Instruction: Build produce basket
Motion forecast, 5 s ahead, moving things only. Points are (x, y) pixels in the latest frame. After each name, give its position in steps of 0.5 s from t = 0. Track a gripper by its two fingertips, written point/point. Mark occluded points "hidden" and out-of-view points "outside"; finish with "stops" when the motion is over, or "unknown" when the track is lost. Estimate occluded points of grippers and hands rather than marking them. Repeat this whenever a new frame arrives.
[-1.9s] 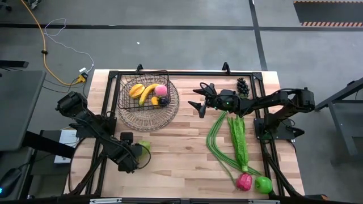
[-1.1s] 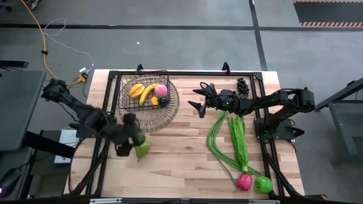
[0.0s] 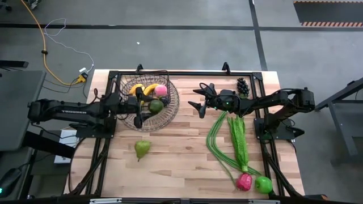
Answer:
dark green avocado: (156, 106) (150, 102) (144, 99) (138, 95) (138, 96) (138, 96) (138, 99) (139, 104) stops
robot's left gripper: (158, 100)/(158, 113) (156, 95)/(157, 108) (149, 85)/(155, 94) (136, 90)/(144, 97) (134, 90)/(143, 97) (136, 91)/(144, 99) (133, 89)/(144, 98) (146, 88)/(154, 100) (151, 101)/(152, 117) (151, 101)/(152, 117) (153, 108)/(152, 123)

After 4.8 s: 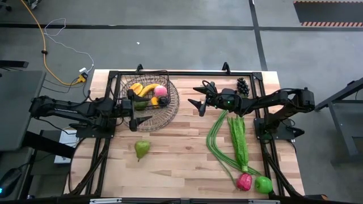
green pear: (142, 149) (142, 149) (142, 149) (140, 148) (141, 147) (147, 129) (149, 113) (149, 109) (148, 102) (144, 92) (143, 88)
robot's left gripper: (151, 100)/(152, 116) (152, 129)/(150, 143) (146, 139)/(143, 153) (143, 140)/(140, 154) (143, 142)/(141, 154) (155, 123)/(153, 137) (153, 101)/(154, 114) (153, 102)/(153, 115) (152, 98)/(154, 110) (137, 82)/(148, 88) (141, 84)/(150, 89)
robot's right gripper: (188, 99)/(193, 89) (188, 99)/(193, 89) (188, 99)/(193, 89) (188, 99)/(193, 90) (188, 99)/(193, 90) (188, 99)/(193, 90) (188, 104)/(191, 93) (187, 108)/(189, 96) stops

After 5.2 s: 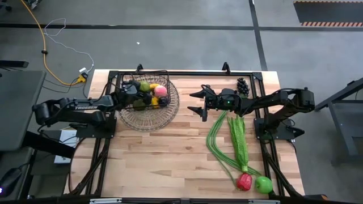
green pear: (145, 88) (145, 90) (146, 93) (147, 94) stops
robot's left gripper: (142, 84)/(151, 89) (143, 83)/(152, 89) (142, 83)/(153, 91) (144, 82)/(154, 90) (150, 85)/(156, 96) (146, 87)/(150, 101) (147, 88)/(150, 102) (146, 88)/(150, 101) (147, 89)/(151, 103) stops
robot's right gripper: (187, 107)/(189, 95) (187, 107)/(189, 96) (187, 107)/(189, 96) (187, 103)/(191, 93) (188, 102)/(191, 92) (193, 94)/(200, 86) (205, 99)/(214, 95) (215, 93)/(226, 91) (229, 92)/(240, 91) (238, 94)/(249, 94) (240, 95)/(248, 96)

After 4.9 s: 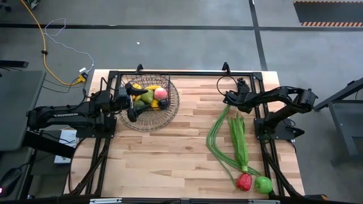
bunch of dark grapes: (243, 88) (239, 89) (231, 90) (203, 90) (191, 94) (189, 97) (183, 97) (170, 92) (164, 87) (163, 86) (164, 90)
robot's right gripper: (239, 95)/(248, 96) (244, 94)/(244, 95) (230, 87)/(231, 87) (207, 87)/(207, 87) (197, 92)/(197, 92) (195, 95)/(195, 95) (191, 94)/(191, 94) (180, 88)/(180, 88) (166, 82)/(166, 82) (167, 81)/(167, 81) (166, 82)/(169, 78)

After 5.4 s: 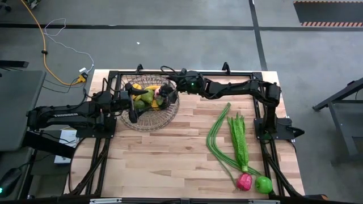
leafy green lettuce: (239, 141) (239, 141) (239, 141) (239, 141) (239, 141) (239, 141) (231, 136) (219, 127) (206, 118) (181, 100) (155, 81)
robot's left gripper: (148, 92)/(151, 106) (148, 93)/(151, 107) (149, 93)/(151, 107) (148, 92)/(151, 107) (148, 92)/(151, 107) (148, 92)/(151, 107) (148, 92)/(151, 107) (148, 91)/(151, 106) (149, 93)/(150, 109) (148, 99)/(143, 115) (149, 104)/(146, 118)
robot's right gripper: (162, 87)/(166, 79) (172, 92)/(175, 83) (195, 108)/(200, 100) (231, 145)/(240, 140) (236, 167)/(246, 165) (239, 168)/(249, 166) (241, 166)/(249, 165) (250, 161)/(251, 161) (217, 141)/(218, 140) (185, 115)/(185, 114) (166, 88)/(166, 87)

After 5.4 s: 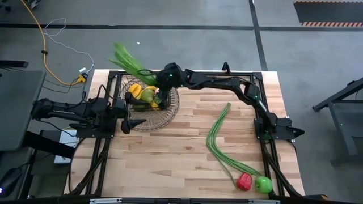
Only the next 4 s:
leafy green lettuce: (134, 66) (160, 74) (177, 83) (178, 95) (185, 119) (189, 130) (184, 109) (192, 76) (207, 64)
robot's right gripper: (154, 85)/(154, 84) (174, 89)/(174, 88) (186, 108)/(186, 107) (186, 115)/(186, 114) (201, 148)/(200, 147) (202, 151)/(201, 150) (187, 128)/(187, 127) (194, 96)/(195, 95) (209, 86)/(211, 86)

